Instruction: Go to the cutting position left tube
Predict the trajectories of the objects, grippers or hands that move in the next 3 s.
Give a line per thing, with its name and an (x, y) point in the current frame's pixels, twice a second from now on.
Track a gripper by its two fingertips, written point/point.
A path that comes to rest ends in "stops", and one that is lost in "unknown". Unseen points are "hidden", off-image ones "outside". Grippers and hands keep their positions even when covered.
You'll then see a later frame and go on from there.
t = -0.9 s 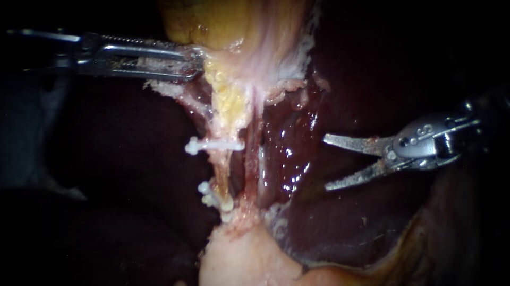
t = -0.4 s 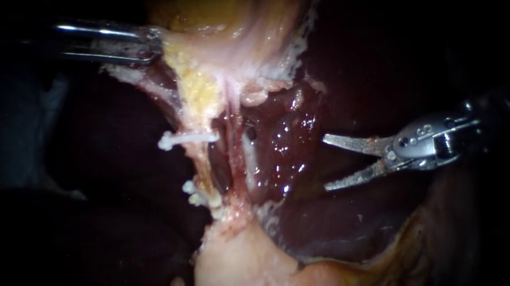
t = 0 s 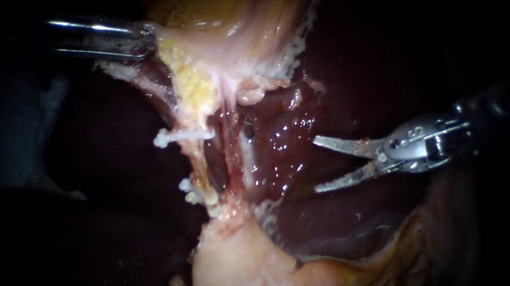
right gripper: (314, 139)/(316, 190) (259, 164)/(254, 211) (227, 155)/(223, 198) (204, 150)/(202, 189) (197, 153)/(192, 190) (169, 154)/(167, 192) (148, 159)/(144, 197)

